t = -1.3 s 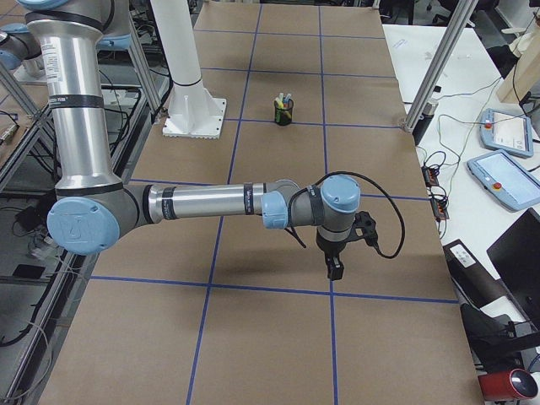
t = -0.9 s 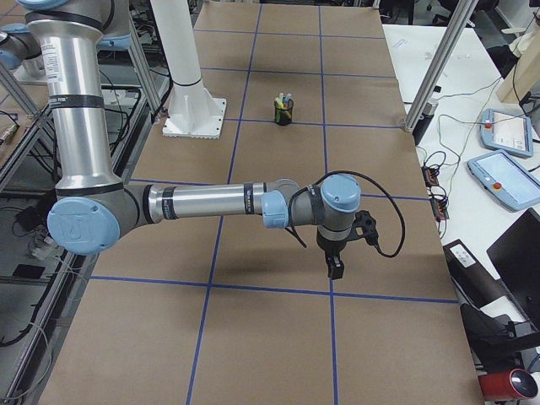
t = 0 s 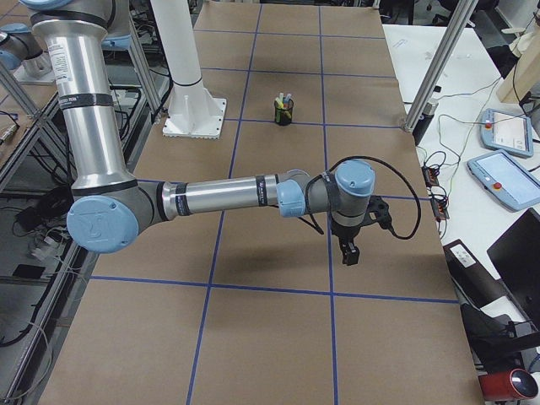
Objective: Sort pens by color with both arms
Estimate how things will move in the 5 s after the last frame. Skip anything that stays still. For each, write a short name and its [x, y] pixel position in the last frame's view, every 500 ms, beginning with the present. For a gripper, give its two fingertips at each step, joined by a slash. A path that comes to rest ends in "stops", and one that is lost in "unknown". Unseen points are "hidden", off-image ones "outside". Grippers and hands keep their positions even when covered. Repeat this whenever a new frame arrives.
robot's left gripper: outside [318, 13]/[314, 17] [309, 21]/[304, 25] [308, 16]/[303, 20] [307, 12]/[301, 17] [304, 6]/[298, 11] [306, 2]/[300, 7] stops
robot's right gripper: [335, 234]/[346, 261] [333, 233]/[343, 259] [343, 183]/[351, 206] [329, 125]/[331, 145] [325, 102]/[322, 120] [321, 87]/[312, 103] [314, 79]/[303, 92] [311, 76]/[299, 86] [311, 72]/[299, 79] [299, 77]/[291, 84] [296, 80]/[289, 86]

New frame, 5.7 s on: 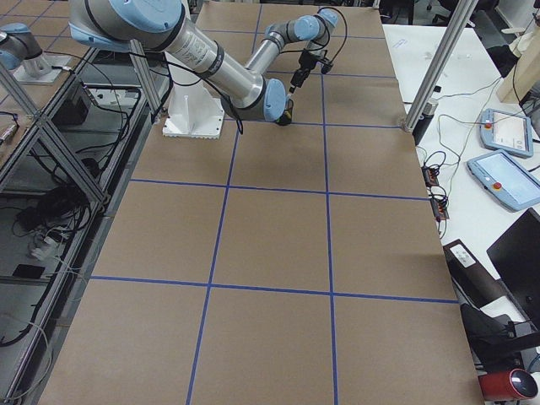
robot's right gripper: [297, 88]/[291, 93] [297, 87]/[289, 92] [299, 91]/[291, 95] [294, 93]/[286, 97] [292, 95]/[285, 98] [292, 97]/[286, 100] stops

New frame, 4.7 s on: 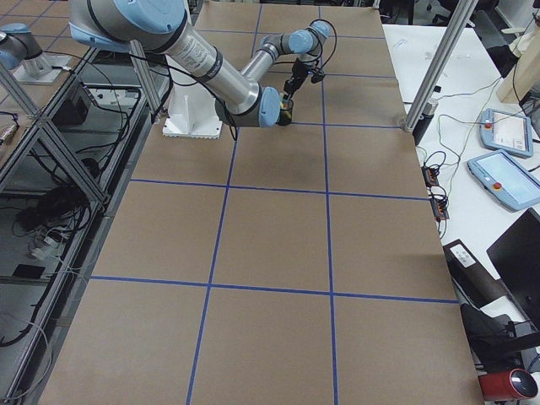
blue marker pen: [285, 108] [285, 108] [284, 108] [283, 108] [284, 106] [286, 99] [288, 92] [302, 96] [316, 100] [329, 106] [339, 116]
robot's right gripper: [288, 98]/[284, 100] [287, 97]/[284, 99] [287, 99]/[284, 100] [286, 99]/[284, 100] [285, 98]/[284, 99] [284, 91]/[282, 92] [292, 83]/[290, 84] [306, 77]/[304, 78] [318, 86]/[316, 88] [331, 97]/[330, 99] [343, 112]/[343, 115]

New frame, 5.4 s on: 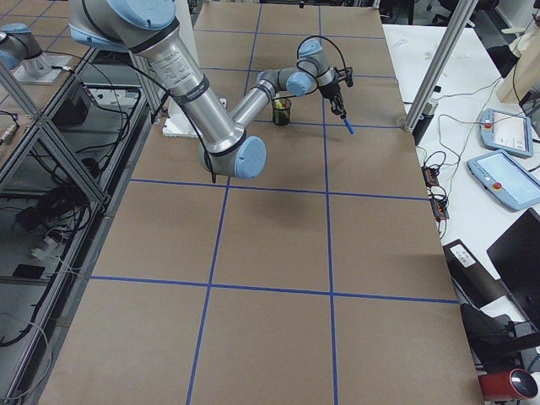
blue marker pen: [348, 125] [342, 128] [337, 132] [328, 131] [324, 130] [325, 128] hidden hidden hidden hidden hidden
robot's left gripper: [304, 4]/[300, 9] [306, 6]/[302, 11] [307, 7]/[303, 12] [308, 7]/[304, 12] [313, 7]/[311, 13] [318, 12]/[318, 18] [317, 31]/[318, 36] [311, 51]/[312, 57] [302, 72]/[302, 79] [302, 82]/[301, 91] [298, 84]/[294, 95]
robot's right gripper: [344, 116]/[344, 119] [337, 121]/[337, 124] [335, 121]/[335, 124] [333, 119]/[333, 124] [329, 116]/[329, 126] [335, 123]/[335, 134] [345, 129]/[344, 142] [350, 132]/[348, 148] [355, 134]/[352, 154] [356, 139]/[354, 160] [356, 138]/[354, 159]

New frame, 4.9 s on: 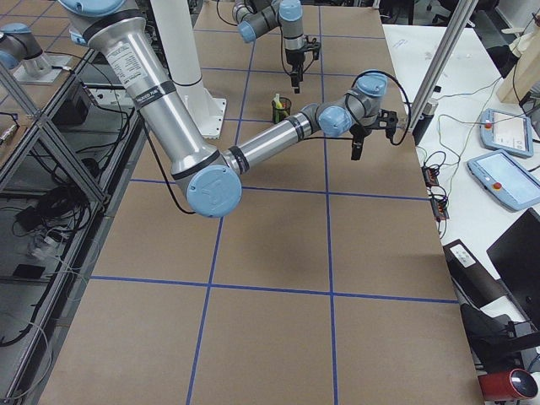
robot's left gripper: [300, 83]/[297, 94] [291, 89]/[286, 102] [291, 93]/[286, 107] [292, 94]/[287, 109] [292, 98]/[287, 111] [290, 99]/[285, 111] [287, 101]/[282, 112] [286, 103]/[282, 112] [285, 106]/[283, 111] [285, 106]/[284, 109] [288, 101]/[286, 104]

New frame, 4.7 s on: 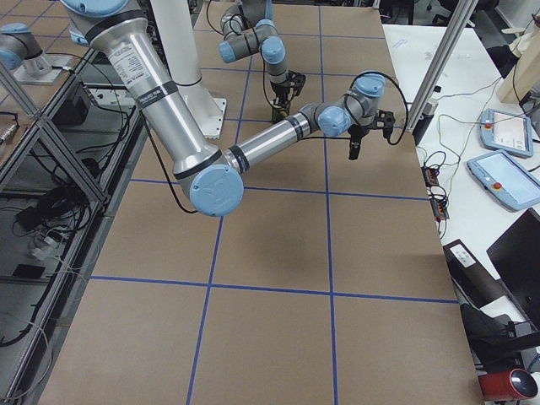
white marker with red cap: [278, 108] [291, 96] [303, 84] hidden hidden hidden hidden hidden hidden [321, 124] [321, 124]
robot's left gripper: [286, 105]/[284, 108] [291, 93]/[290, 96] [306, 77]/[305, 79] [332, 81]/[332, 84] [339, 87]/[339, 90] [333, 95]/[333, 97] [326, 101]/[326, 104] [324, 103]/[324, 106] [325, 100]/[325, 105] [328, 80]/[328, 85] [328, 59]/[326, 63]
robot's right gripper: [353, 138]/[351, 159] [353, 138]/[351, 158] [353, 137]/[351, 158] [353, 137]/[351, 157] [352, 137]/[350, 157] [351, 137]/[350, 157] [351, 137]/[350, 157] [351, 136]/[350, 156] [351, 135]/[349, 154] [346, 120]/[342, 138] [335, 102]/[327, 120]

